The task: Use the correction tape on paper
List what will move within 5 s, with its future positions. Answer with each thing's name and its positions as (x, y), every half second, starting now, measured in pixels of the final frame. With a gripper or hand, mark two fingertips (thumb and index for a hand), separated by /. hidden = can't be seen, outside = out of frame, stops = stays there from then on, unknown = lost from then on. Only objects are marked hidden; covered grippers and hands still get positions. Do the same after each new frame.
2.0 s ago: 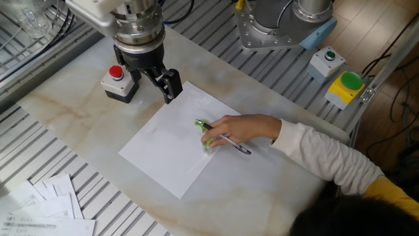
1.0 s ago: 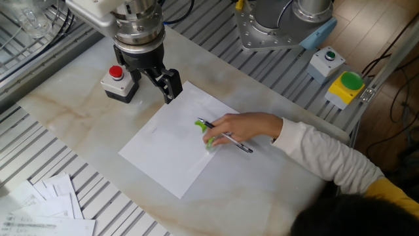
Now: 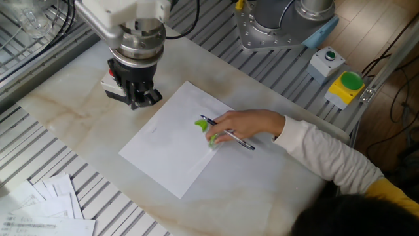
green and clear correction tape dispenser: (213, 140) (217, 136) (219, 134) (221, 133) (224, 130) (227, 126) (229, 121) (227, 118) (225, 115) (215, 114) (204, 111)
black and clear pen: (228, 132) (230, 129) (233, 127) (235, 125) (238, 122) (240, 118) (242, 114) (243, 112) (242, 111) (232, 112) (223, 111)
human hand: (215, 142)/(207, 139) (218, 139)/(211, 136) (221, 136)/(213, 134) (222, 135)/(215, 132) (225, 132)/(218, 129) (229, 128)/(222, 126) (231, 125)/(224, 120) (229, 123)/(223, 115) (225, 121)/(221, 111) (215, 121)/(212, 107) (206, 117)/(204, 104)
gripper: (135, 103)/(134, 102) (141, 94)/(140, 94) (170, 88)/(169, 88) (179, 95)/(179, 95) (182, 108)/(182, 108) (197, 118)/(197, 117) (214, 118)/(214, 118) (222, 112)/(221, 111) (223, 109)/(210, 103) (227, 106)/(194, 95) (224, 105)/(193, 95)

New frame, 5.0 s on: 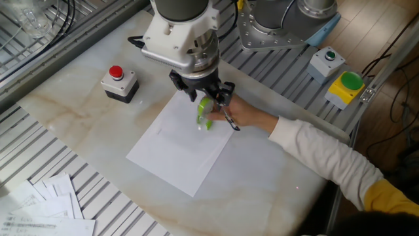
green and clear correction tape dispenser: (204, 111) (201, 109) (198, 107) (198, 105) (198, 104) (198, 103) (198, 102) (198, 102) (194, 100) (177, 101) (157, 103)
black and clear pen: (223, 111) (224, 105) (224, 100) (223, 98) (222, 96) (223, 95) (224, 98) (224, 99) (224, 98) (221, 106) (218, 116)
human hand: (206, 117)/(204, 104) (205, 113)/(203, 101) (204, 110)/(202, 98) (204, 109)/(203, 97) (204, 108)/(203, 96) (204, 106)/(203, 95) (204, 105)/(205, 94) (204, 104)/(205, 94) (202, 103)/(204, 94) (203, 113)/(204, 105) (205, 126)/(204, 117)
gripper: (223, 105)/(193, 95) (216, 109)/(198, 101) (217, 109)/(200, 101) (212, 100)/(196, 93) (208, 96)/(194, 90) (208, 97)/(198, 92) (207, 96)/(200, 92) (204, 94)/(204, 94) (200, 92)/(200, 92) (174, 88)/(174, 88) (156, 95)/(156, 95)

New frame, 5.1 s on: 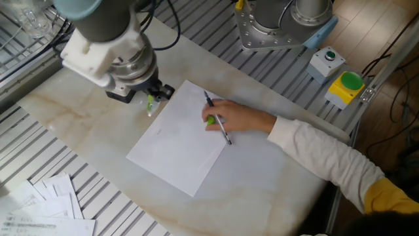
green and clear correction tape dispenser: (153, 103) (149, 106) (149, 109) (148, 116) (146, 124) (147, 130) (152, 129) (157, 126) stops
black and clear pen: (217, 118) (211, 124) stops
human hand: (206, 128)/(204, 120) (202, 142)/(189, 121) (202, 144)/(188, 123) stops
gripper: (156, 95)/(156, 95) (152, 98)/(152, 98) (153, 101)/(152, 100) (151, 101)/(151, 100) (145, 116)/(145, 116) (149, 124)/(149, 123) (155, 122)/(155, 122) (160, 118)/(160, 118) stops

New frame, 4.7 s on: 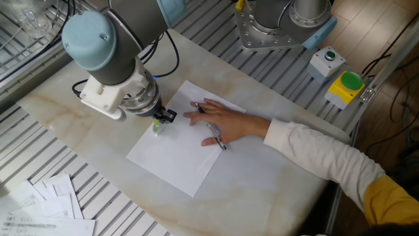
green and clear correction tape dispenser: (158, 125) (159, 125) (159, 124) (160, 123) (160, 123) (160, 121) (162, 119) (162, 117) (159, 117) (155, 119) (154, 123)
gripper: (161, 119)/(161, 118) (162, 118)/(161, 118) (162, 117)/(162, 117) (163, 116)/(163, 116) (164, 114)/(164, 114) (165, 113)/(164, 113) (166, 111)/(166, 111) (166, 110)/(166, 110) (164, 109)/(164, 109) (158, 111)/(158, 111) (156, 117)/(156, 117)

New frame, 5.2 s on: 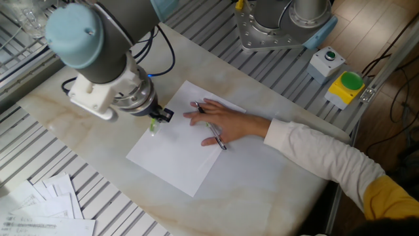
gripper: (158, 117)/(158, 117) (162, 116)/(162, 116) (163, 117)/(163, 116) (164, 117)/(163, 117) (164, 117)/(164, 117) (165, 114)/(165, 114) (166, 112)/(165, 112) (164, 113)/(164, 113) (162, 117)/(161, 116) stops

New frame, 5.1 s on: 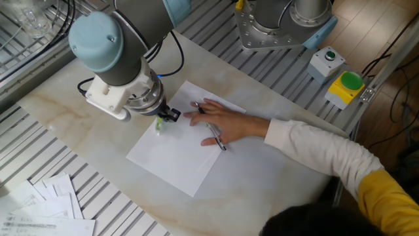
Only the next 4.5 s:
green and clear correction tape dispenser: (160, 124) (160, 124) (160, 123) (161, 122) (161, 122) (162, 121) (162, 120) (163, 117) (162, 115) (162, 108)
gripper: (165, 117)/(165, 117) (165, 117)/(164, 117) (165, 116)/(165, 116) (166, 115)/(166, 115) (167, 113)/(167, 113) (168, 112)/(168, 112) (168, 111)/(168, 111) (168, 109)/(168, 109) (167, 105)/(167, 105) (167, 99)/(167, 99)

